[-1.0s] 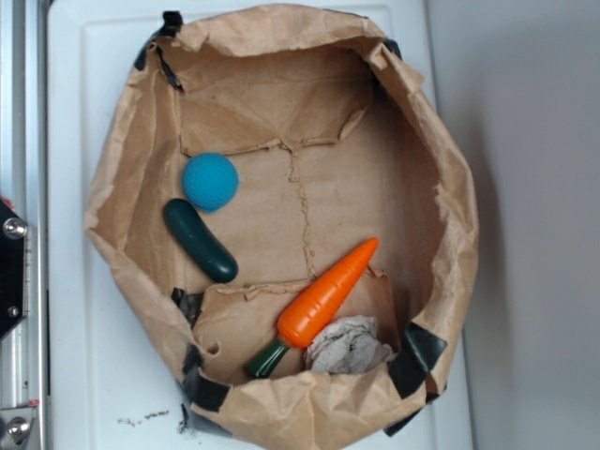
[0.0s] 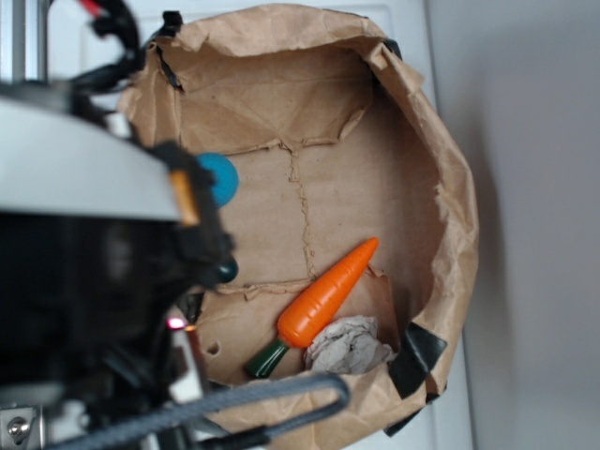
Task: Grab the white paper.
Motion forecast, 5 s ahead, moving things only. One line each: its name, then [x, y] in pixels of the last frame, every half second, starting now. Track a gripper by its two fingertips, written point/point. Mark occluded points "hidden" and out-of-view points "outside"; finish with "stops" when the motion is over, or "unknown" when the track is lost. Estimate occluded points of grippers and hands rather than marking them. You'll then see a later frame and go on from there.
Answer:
black robot gripper: [141, 202]/[112, 277] [298, 189]/[255, 259] [361, 173]/[314, 239] [357, 176]/[311, 241] [340, 188]/[293, 250] [333, 210]/[286, 267] [349, 262]/[302, 319] [345, 267]/[298, 323] [342, 273]/[294, 329] [334, 288]/[283, 344] [355, 313]/[305, 359]

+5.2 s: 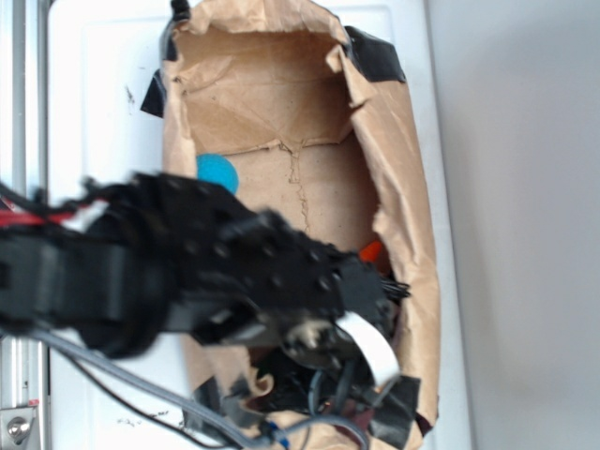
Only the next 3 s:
black robot gripper: [366, 323]/[317, 366] [362, 331]/[326, 362] [349, 330]/[319, 359] [335, 327]/[307, 355] [320, 294]/[292, 322] [307, 210]/[279, 238] [314, 136]/[286, 164]

